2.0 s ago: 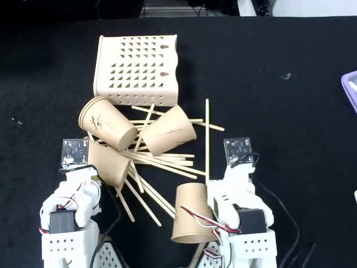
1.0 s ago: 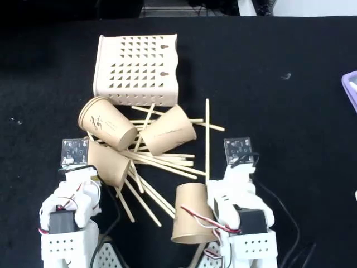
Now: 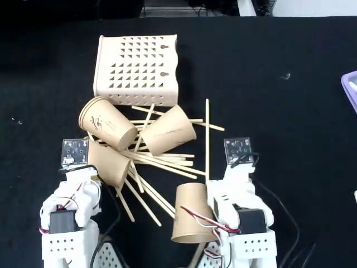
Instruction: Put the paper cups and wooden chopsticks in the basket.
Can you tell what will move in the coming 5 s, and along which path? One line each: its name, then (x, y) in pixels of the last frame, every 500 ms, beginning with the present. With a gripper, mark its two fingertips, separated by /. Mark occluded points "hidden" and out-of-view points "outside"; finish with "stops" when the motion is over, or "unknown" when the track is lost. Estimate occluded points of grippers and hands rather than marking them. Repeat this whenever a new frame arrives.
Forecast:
beige plastic basket: (137, 71) (137, 71) (137, 71) (137, 71) (137, 71) (137, 71) (137, 71) (137, 71) (126, 67) (107, 61) (90, 57)
stack of brown paper cups: (107, 123) (107, 123) (107, 123) (107, 123) (107, 123) (107, 123) (107, 123) (107, 123) (103, 126) (97, 130) (94, 133)
brown paper cup: (103, 162) (90, 178) (90, 178) (89, 179) (89, 179) (89, 179) (89, 179) (89, 179) (88, 180) (85, 182) (83, 184)
wooden chopstick: (136, 150) (136, 150) (136, 150) (136, 150) (136, 150) (136, 150) (136, 150) (136, 150) (132, 149) (125, 149) (121, 149)
wooden chopstick: (127, 149) (127, 149) (127, 149) (127, 149) (127, 149) (127, 149) (127, 149) (127, 149) (124, 152) (120, 156) (117, 159)
wooden chopstick: (110, 176) (110, 176) (110, 176) (110, 176) (110, 176) (110, 176) (110, 176) (110, 176) (108, 179) (105, 183) (102, 185)
wooden chopstick: (129, 185) (129, 185) (129, 185) (129, 185) (129, 185) (129, 185) (129, 185) (129, 185) (126, 189) (122, 195) (120, 198)
left gripper: (89, 179)/(95, 178) (59, 180)/(65, 176) (30, 186)/(39, 184) (9, 177)/(22, 171) (4, 156)/(19, 144) (17, 138)/(38, 131) (31, 120)/(57, 118) (59, 78)/(80, 75) (61, 64)/(78, 60) (47, 67)/(59, 64) (33, 65)/(44, 62)
right gripper: (218, 182)/(224, 182) (215, 151)/(235, 151) (220, 136)/(256, 126) (235, 110)/(279, 102) (210, 93)/(252, 92) (206, 108)/(241, 106) (201, 124)/(230, 119) (201, 124)/(230, 119) (200, 124)/(229, 119) (198, 124)/(227, 119) (197, 124)/(226, 119)

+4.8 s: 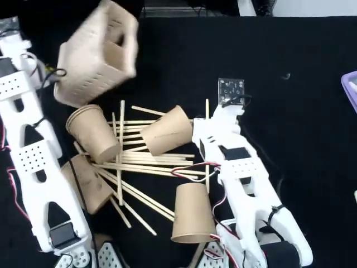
beige plastic basket: (96, 57) (80, 57) (63, 57) (60, 56) (60, 55) (61, 54) (61, 54) (61, 53) (97, 51) (127, 49) (133, 51)
left gripper: (38, 69)/(47, 66) (24, 58)/(38, 56) (11, 46)/(29, 45) (19, 49)/(38, 44) (32, 57)/(51, 46) (42, 62)/(61, 47) (45, 60)/(60, 45) (46, 60)/(54, 52) (76, 58)/(80, 56) (102, 57)/(107, 56) (111, 59)/(116, 58)

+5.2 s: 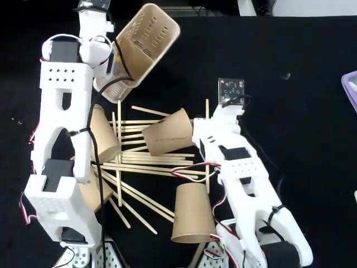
beige plastic basket: (134, 53) (132, 51) (133, 60) (134, 68) (131, 65) (131, 64) (129, 67) (127, 71) (128, 73) (128, 72) (124, 65)
left gripper: (113, 59)/(119, 57) (109, 50)/(116, 47) (95, 60)/(100, 58) (96, 61)/(102, 60) (92, 52)/(98, 50) (88, 42)/(93, 39) (88, 55)/(93, 52) (87, 68)/(93, 66) (91, 69)/(99, 66) (91, 66)/(102, 61) (75, 45)/(94, 37)

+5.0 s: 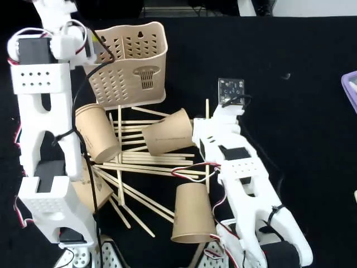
brown paper cup: (170, 133) (170, 134) (170, 136) (170, 136) (170, 136) (170, 136) (170, 136) (185, 126) (197, 114) (189, 53) (160, 33)
left gripper: (75, 45)/(94, 37) (50, 70)/(68, 63) (25, 96)/(42, 89) (47, 136)/(60, 130) (57, 141)/(65, 135) (59, 141)/(67, 135) (59, 141)/(67, 135) (59, 141)/(67, 135) (59, 141)/(67, 135) (62, 143)/(70, 137) (69, 144)/(78, 139)
right gripper: (197, 124)/(226, 119) (197, 126)/(227, 122) (196, 127)/(228, 124) (182, 131)/(211, 126) (181, 141)/(206, 134) (180, 142)/(204, 135) (180, 142)/(191, 137) (182, 138)/(188, 135) (185, 124)/(192, 121) (179, 65)/(187, 61) (151, 47)/(157, 44)

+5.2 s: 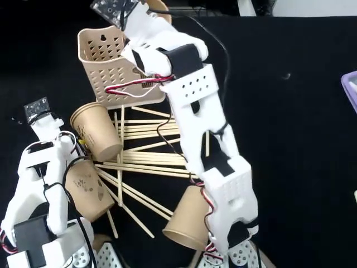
brown paper cup: (149, 26) (150, 35) (146, 45) (143, 50) stops
brown paper cup: (191, 218) (191, 218) (191, 218) (191, 218) (191, 218) (191, 218) (193, 221) (195, 224) (196, 223) (198, 223) (204, 219)
left gripper: (73, 145)/(81, 140) (73, 145)/(81, 140) (73, 145)/(81, 140) (73, 145)/(81, 140) (73, 145)/(81, 140) (73, 145)/(81, 140) (66, 145)/(74, 140) (58, 145)/(66, 139) stops
right gripper: (139, 40)/(145, 37) (139, 40)/(145, 37) (138, 40)/(153, 33) (146, 35)/(170, 26) (158, 121)/(177, 107) (167, 224)/(178, 206) (168, 228)/(178, 211) (171, 229)/(180, 213) (184, 211)/(195, 197) (192, 211)/(202, 198) (184, 221)/(193, 209)

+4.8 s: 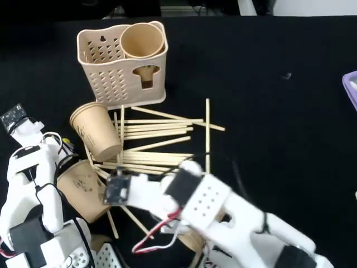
brown paper cup: (201, 223) (207, 213) (213, 202) (212, 175) (207, 135) (163, 51) (142, 30) (138, 34) (140, 40) (142, 45) (142, 45)
right gripper: (180, 228)/(190, 213) (191, 212)/(199, 202) (203, 196)/(208, 191) (209, 166)/(214, 162) (212, 125)/(217, 122) (182, 38)/(188, 36) (161, 13)/(167, 11) (155, 18)/(161, 17) (159, 37)/(175, 33) (157, 71)/(181, 63) (156, 99)/(177, 90)

